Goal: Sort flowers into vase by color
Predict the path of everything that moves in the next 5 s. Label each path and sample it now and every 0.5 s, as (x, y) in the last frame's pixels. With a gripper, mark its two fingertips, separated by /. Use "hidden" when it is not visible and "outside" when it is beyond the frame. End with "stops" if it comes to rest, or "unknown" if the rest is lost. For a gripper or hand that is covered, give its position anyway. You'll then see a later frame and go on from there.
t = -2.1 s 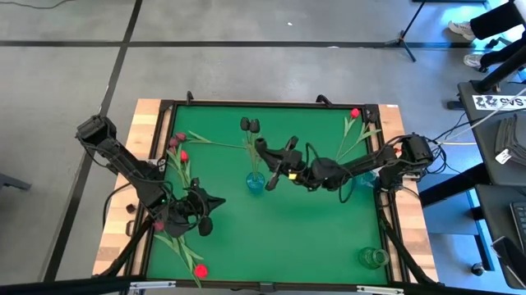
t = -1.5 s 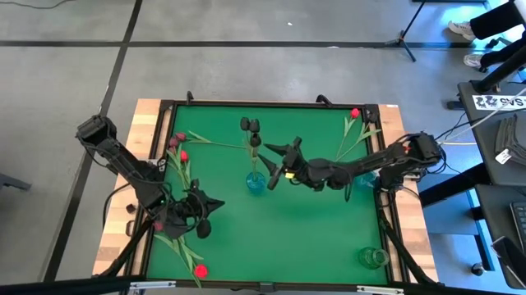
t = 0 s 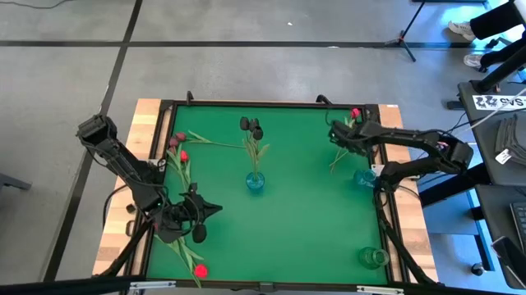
black tulip: (358, 139) (356, 139) (346, 134) (312, 153) (272, 179) (240, 198) (236, 190) (232, 182) (232, 178) stops
robot's left gripper: (222, 209)/(222, 209) (222, 209)/(222, 209) (222, 207)/(222, 207) (222, 202)/(222, 202) (222, 201)/(222, 201) (222, 200)/(222, 200) (223, 199)/(223, 199) (230, 187)/(230, 187) (231, 187)/(233, 193) (233, 180)/(236, 188) (241, 169)/(244, 177)
robot's right gripper: (347, 143)/(356, 148) (348, 148)/(352, 150) (346, 144)/(346, 144) (315, 142)/(315, 142) (285, 173)/(285, 173) (250, 192)/(250, 192) (242, 179)/(242, 179) (240, 174)/(240, 174) stops

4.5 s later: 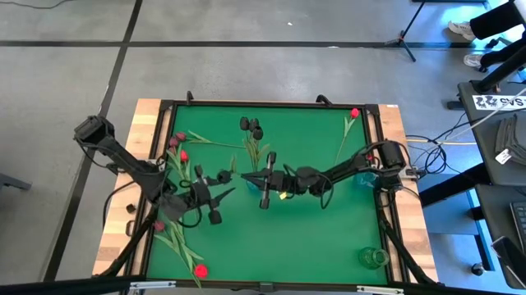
black tulip: (234, 175) (235, 177) (237, 179) (237, 180) (233, 175) (238, 170) (245, 167) (241, 170) (236, 170) (235, 167) (234, 165)
robot's left gripper: (233, 180)/(236, 188) (241, 169)/(244, 177) (242, 175)/(244, 180) (243, 176)/(243, 176) (242, 170)/(242, 170) (246, 169)/(246, 169) (250, 170)/(250, 170) (248, 169)/(250, 173) (235, 164)/(239, 173) (210, 172)/(212, 182) (205, 184)/(206, 194)
robot's right gripper: (240, 175)/(240, 175) (241, 175)/(241, 174) (241, 175)/(241, 175) (242, 176)/(245, 169) (259, 188)/(267, 175) (260, 187)/(267, 174) (267, 185)/(275, 171) (267, 185)/(275, 172) (272, 178)/(281, 165) (282, 162)/(293, 152) (319, 152)/(329, 145)

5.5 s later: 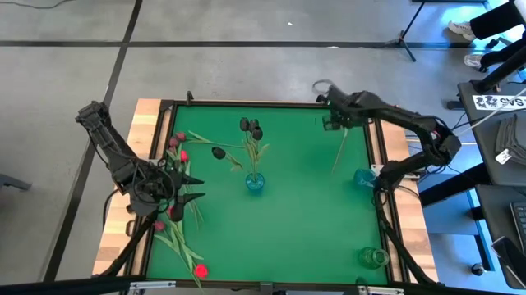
red tulip: (345, 136) (345, 136) (345, 136) (343, 135) (331, 124) (337, 138) (366, 129) (369, 135) (361, 142) (359, 148) (368, 150)
robot's right gripper: (338, 124)/(350, 123) (341, 133)/(351, 134) (342, 139)/(347, 141) (340, 140)/(341, 140) (332, 132)/(332, 132) (339, 152)/(339, 152) (365, 139)/(365, 139) (365, 150)/(365, 150) (363, 151)/(363, 151) (362, 162)/(362, 161) (364, 164)/(365, 161)

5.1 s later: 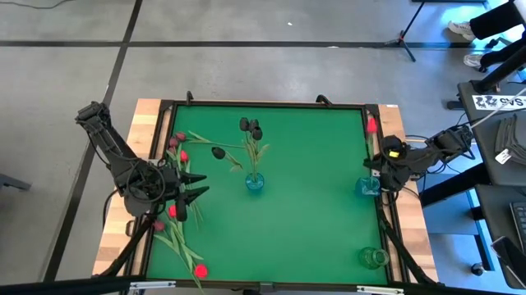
red tulip: (370, 150) (367, 153) (366, 157) (374, 161) (379, 164) (380, 165) (382, 168) stops
robot's left gripper: (207, 178)/(209, 188) (207, 178)/(209, 188) (208, 179)/(209, 189) (208, 179)/(209, 189) (208, 179)/(210, 190) (208, 180)/(210, 190) (208, 180)/(210, 191) (208, 180)/(210, 191) (209, 182)/(210, 193) (204, 167)/(207, 175) (186, 157)/(194, 160)
robot's right gripper: (364, 165)/(365, 161) (364, 161)/(366, 156) (365, 164)/(365, 163) (370, 169)/(371, 166) (369, 170)/(371, 165) (373, 178)/(375, 174) (379, 186)/(381, 183) (391, 158)/(392, 156) (404, 103)/(405, 102) (387, 93)/(393, 87) (374, 98)/(380, 91)

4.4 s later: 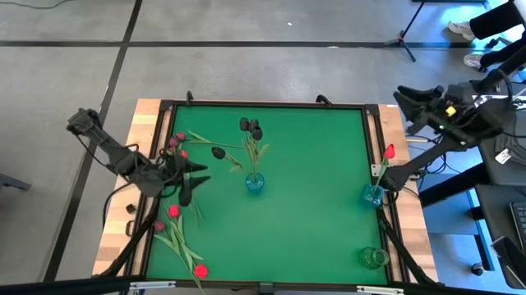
red tulip: (189, 185) (189, 185) (189, 185) (188, 185) (187, 184) (189, 184) (196, 192) (202, 199) (225, 196) (251, 191) (275, 201)
robot's left gripper: (208, 168)/(210, 177) (186, 158)/(194, 161) (189, 158)/(198, 160) (182, 162)/(191, 162) (186, 164)/(189, 164) (198, 152)/(198, 152) (194, 143)/(194, 143) (203, 192)/(203, 192) (199, 200)/(199, 201) (251, 191)/(251, 191) (276, 200)/(276, 200)
robot's right gripper: (392, 94)/(396, 88) (374, 99)/(381, 92) (371, 100)/(377, 93) (369, 104)/(375, 96) (369, 103)/(375, 96) (365, 106)/(371, 98) (352, 135)/(353, 123) (313, 174)/(313, 159) (282, 204)/(282, 190) (281, 204)/(281, 190) (277, 200)/(276, 186)

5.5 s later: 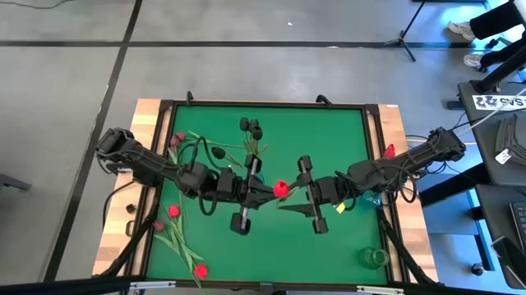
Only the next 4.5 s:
red tulip: (281, 197) (287, 188) (314, 182) (356, 177) (375, 176) (374, 176) (372, 179) (373, 183) (375, 186) (376, 189)
robot's left gripper: (280, 195)/(280, 195) (280, 189)/(281, 196) (219, 252)/(212, 268) (210, 265)/(203, 280) (229, 244)/(224, 259) (231, 241)/(226, 256) (234, 244)/(229, 259) (238, 239)/(234, 254) (238, 239)/(234, 254) (239, 234)/(236, 249)
robot's right gripper: (278, 205)/(275, 193) (275, 192)/(275, 191) (327, 189)/(327, 189) (362, 181)/(362, 180) (370, 169)/(370, 169) (366, 174)/(365, 173) (366, 180)/(366, 179) (369, 182)/(368, 174) (385, 186)/(382, 180) (388, 144)/(385, 138)

